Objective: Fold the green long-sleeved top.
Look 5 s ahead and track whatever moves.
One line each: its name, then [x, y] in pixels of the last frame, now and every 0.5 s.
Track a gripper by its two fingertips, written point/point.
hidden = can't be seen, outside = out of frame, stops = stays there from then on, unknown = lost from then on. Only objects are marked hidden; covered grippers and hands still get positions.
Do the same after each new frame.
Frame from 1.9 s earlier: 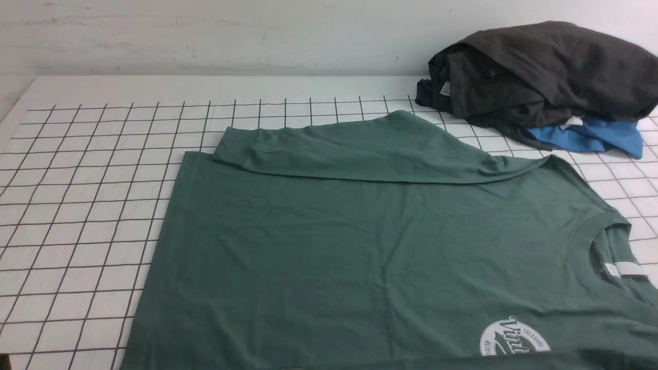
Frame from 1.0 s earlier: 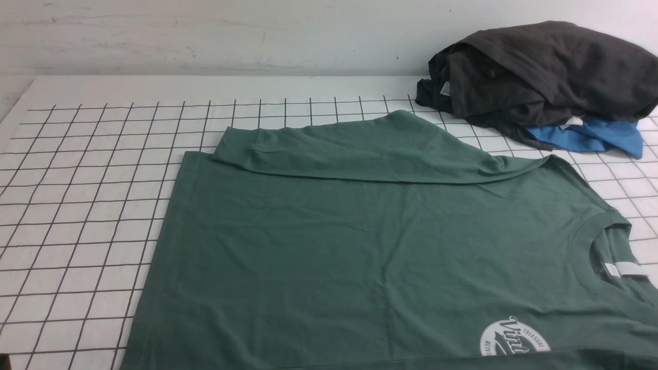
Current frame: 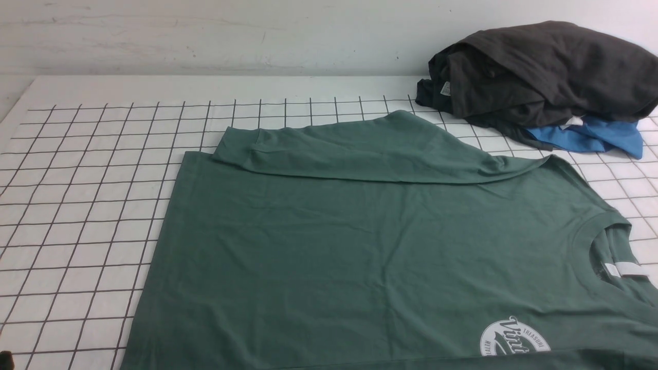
robot's left gripper: [7, 364]/[7, 364] [4, 350]/[4, 350] [31, 327]/[31, 327] [68, 323]/[68, 323] outside outside outside outside [143, 340]/[146, 342] [165, 215]/[168, 217] [159, 224]/[180, 232]
robot's right gripper: outside outside outside outside [613, 358]/[613, 357] outside [606, 369]/[606, 369] [606, 368]/[606, 368] [608, 366]/[608, 366] [611, 351]/[611, 351] [604, 293]/[604, 293]

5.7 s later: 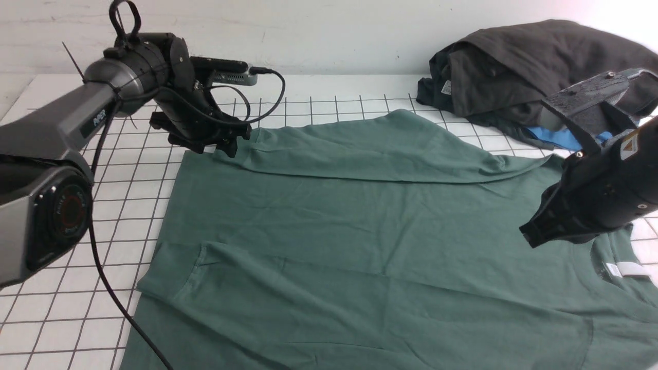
green long-sleeved top: [387, 262] [387, 262] [387, 264] [386, 271] [385, 275] [385, 275] [385, 275] [385, 275] [385, 275] [385, 275] [374, 280]
robot's left gripper: [208, 149]/[235, 152] [226, 148]/[242, 148] [228, 151]/[230, 151] [179, 208]/[181, 209] [157, 323]/[160, 324] [152, 343]/[184, 359] outside outside outside outside outside
robot's right gripper: [536, 231]/[536, 231] [529, 234]/[529, 234] [529, 235]/[529, 235] [560, 239]/[560, 239] [524, 293]/[524, 293] [498, 340]/[499, 340] outside outside outside outside outside

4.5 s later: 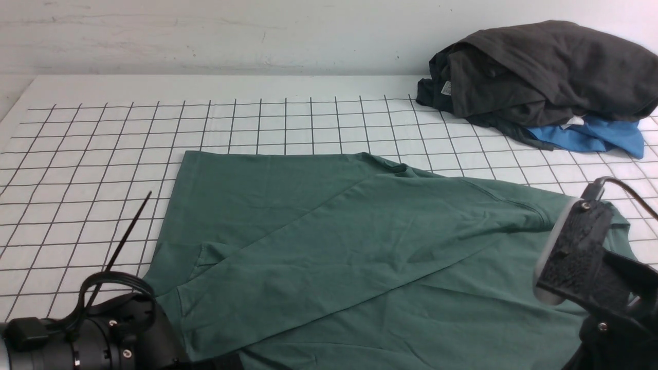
green long-sleeved top: [385, 275] [374, 280] [374, 280] [374, 280] [366, 270] [348, 244] [357, 225] [359, 220] stops
robot's left gripper: outside outside outside outside [104, 367]/[105, 368] [139, 220]/[140, 221] [175, 154]/[176, 155] [178, 157]/[185, 165] [160, 151]/[178, 163] [177, 162]/[181, 165] [175, 159]/[177, 160]
robot's right gripper: outside outside outside outside [541, 318]/[541, 315] [494, 210]/[495, 208] [475, 176]/[476, 174] [459, 170]/[465, 162] [444, 165]/[459, 154] [385, 174]/[395, 169] [444, 98]/[456, 94]

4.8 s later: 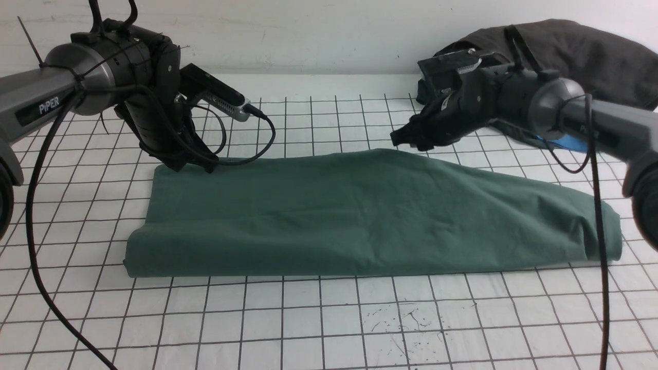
green long-sleeved top: [360, 218] [360, 218] [359, 218] [357, 218] [362, 213] [374, 200] [327, 210] [318, 220] [314, 225] stops
robot's left gripper: [178, 163]/[180, 164] [173, 164]/[175, 166] [157, 272]/[159, 273] [149, 274]/[151, 275] [145, 270]/[147, 271] [86, 182]/[89, 183] outside/[4, 173] [15, 202]/[19, 203] [28, 197]/[32, 198] [32, 204]/[35, 205] outside
robot's right gripper: [412, 139]/[424, 136] [525, 84]/[539, 79] [591, 230]/[613, 228] [578, 239]/[622, 240] [596, 235]/[601, 235] [637, 108]/[640, 107] [319, 115]/[321, 114] [219, 197]/[233, 192] [240, 218]/[256, 209] [227, 257]/[228, 257] [259, 130]/[276, 120]

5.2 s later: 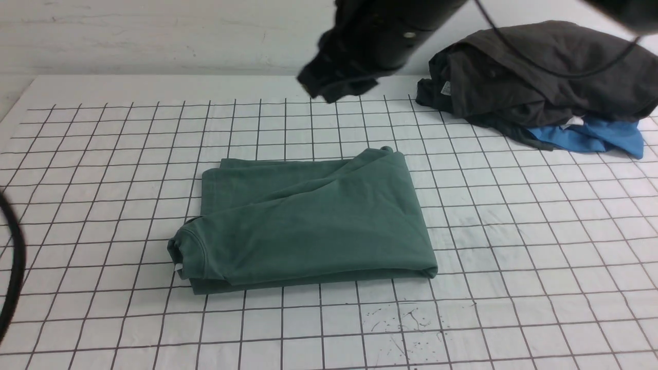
robot's right gripper: [334, 93]/[341, 88] [532, 160]/[533, 160] outside outside outside outside outside outside stops

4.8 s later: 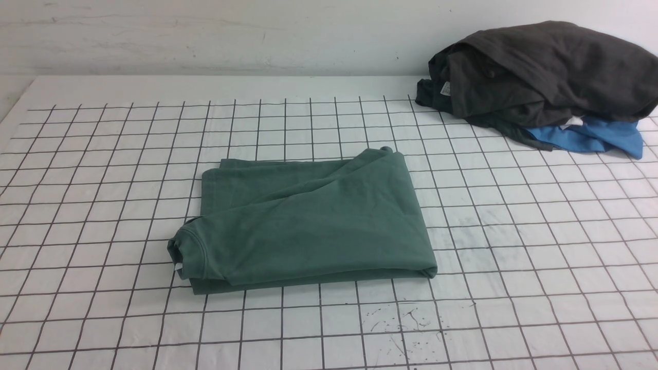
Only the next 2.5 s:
robot's left gripper: outside outside [15, 367]/[18, 367] stops

